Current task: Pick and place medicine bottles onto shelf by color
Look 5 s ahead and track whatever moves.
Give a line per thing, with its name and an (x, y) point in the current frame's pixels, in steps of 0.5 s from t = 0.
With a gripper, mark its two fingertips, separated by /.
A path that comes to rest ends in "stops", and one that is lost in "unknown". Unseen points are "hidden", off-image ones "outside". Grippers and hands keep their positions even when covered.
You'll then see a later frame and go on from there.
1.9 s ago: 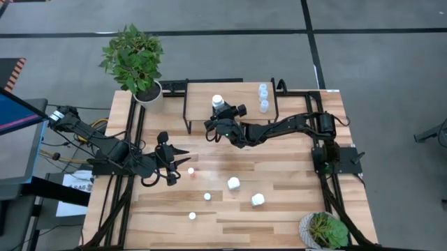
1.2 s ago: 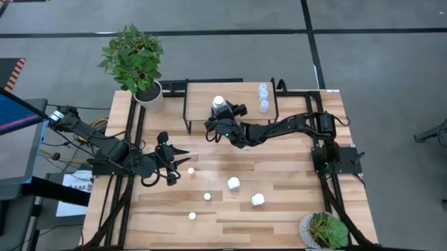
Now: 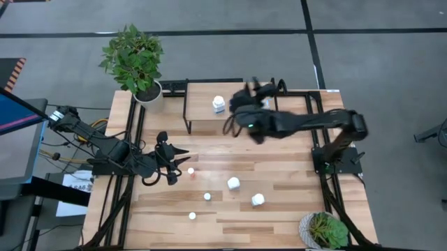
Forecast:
white medicine bottle with blue label: (219, 105) (219, 105) (219, 105) (219, 105) (219, 105) (219, 105) (219, 105) (219, 105) (222, 103) (226, 100) (230, 97)
robot's left gripper: (189, 152)/(190, 156) (188, 148)/(190, 152) (185, 128)/(188, 131) (201, 117)/(204, 120) (201, 114)/(204, 118) (201, 110)/(204, 113) (200, 105)/(203, 108) (206, 106)/(209, 109) (219, 101)/(222, 105) (221, 92)/(223, 96) (223, 99)/(225, 103)
robot's right gripper: (247, 82)/(255, 77) (286, 99)/(287, 98) (289, 119)/(289, 118) (300, 115)/(301, 115) (308, 112)/(308, 112) (310, 112)/(310, 112) (311, 104)/(312, 104) stops

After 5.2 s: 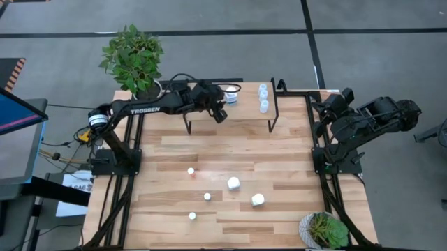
robot's left gripper: (223, 98)/(226, 102) (225, 94)/(227, 97) (226, 91)/(228, 94) (229, 96)/(231, 99) (228, 90)/(230, 93) (225, 87)/(227, 91) (215, 103)/(217, 107) (199, 125)/(200, 129) (194, 145)/(195, 149) (194, 160)/(195, 164) (198, 158)/(199, 170)
robot's right gripper: (312, 102)/(312, 102) (312, 102)/(312, 102) (312, 103)/(312, 103) (312, 103)/(312, 103) (311, 103)/(312, 103) (311, 103)/(312, 103) (306, 115)/(306, 114) (274, 136)/(279, 125) (269, 177)/(271, 164) (266, 201)/(265, 188) (271, 203)/(270, 189)

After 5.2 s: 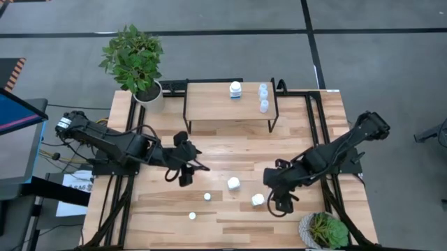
robot's left gripper: (202, 153)/(204, 166) (213, 152)/(215, 165) (217, 161)/(217, 175) (223, 164)/(224, 177) stops
robot's right gripper: (272, 201)/(272, 188) (270, 199)/(268, 185) (258, 205)/(257, 192) (259, 207)/(258, 194) (259, 207)/(258, 194) (258, 204)/(256, 191) (260, 207)/(258, 194) (260, 207)/(259, 195) (258, 208)/(257, 195) (262, 193)/(262, 185) (257, 132)/(261, 125)

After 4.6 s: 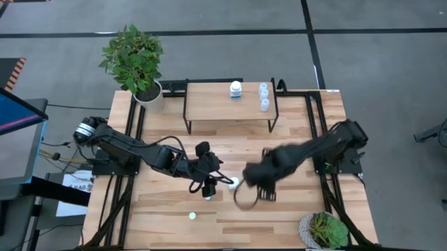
robot's right gripper: (263, 184)/(264, 175) (253, 120)/(257, 113) (240, 105)/(242, 98) (237, 107)/(238, 100) (236, 105)/(238, 96) (240, 108)/(244, 93) (248, 103)/(253, 91) (273, 124)/(269, 110) (286, 144)/(277, 129) (288, 149)/(278, 133) (286, 157)/(282, 139)

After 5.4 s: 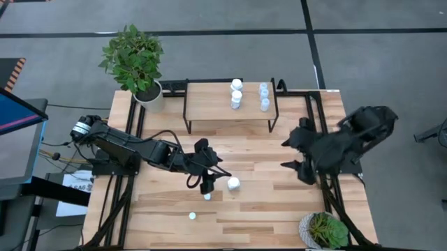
white medicine bottle with blue label: (233, 183) (233, 183) (233, 183) (233, 183) hidden hidden hidden hidden (244, 145) (248, 112) (243, 110)
robot's left gripper: (223, 161)/(225, 174) (217, 162)/(219, 175) (209, 158)/(212, 171) (208, 158)/(210, 171) (206, 158)/(209, 171) (206, 158)/(208, 171) (206, 158)/(208, 171) (206, 158)/(208, 171) (206, 156)/(209, 168) (208, 154)/(211, 166) (209, 150)/(213, 163)
robot's right gripper: (282, 164)/(283, 145) (261, 183)/(263, 164) (243, 186)/(243, 169) (237, 188)/(236, 172) (233, 192)/(231, 176) (232, 191)/(231, 175) (233, 192)/(231, 178) (235, 189)/(235, 181) (242, 143)/(246, 136) (248, 113)/(251, 107) (241, 112)/(244, 105)

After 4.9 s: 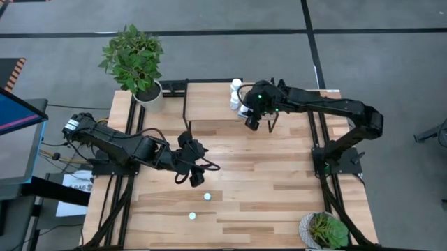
white medicine bottle with blue label: (244, 111) (238, 109) (238, 108) (240, 108) (240, 109) (240, 109) (240, 108) (237, 107) stops
robot's left gripper: (209, 151)/(212, 163) (209, 150)/(213, 163) (209, 150)/(213, 163) (209, 150)/(213, 163) (209, 150)/(213, 163) (209, 150)/(213, 163) (208, 150)/(212, 163) (208, 150)/(212, 163) (208, 149)/(212, 162) (208, 145)/(213, 157) (208, 139)/(213, 150)
robot's right gripper: (243, 113)/(246, 107) (236, 110)/(238, 104) (235, 111)/(237, 101) (237, 110)/(240, 96) (250, 112)/(251, 95) (250, 118)/(254, 104) (246, 119)/(248, 114) (242, 112)/(243, 110) (251, 112)/(252, 110) (263, 121)/(264, 119) (272, 127)/(272, 125)

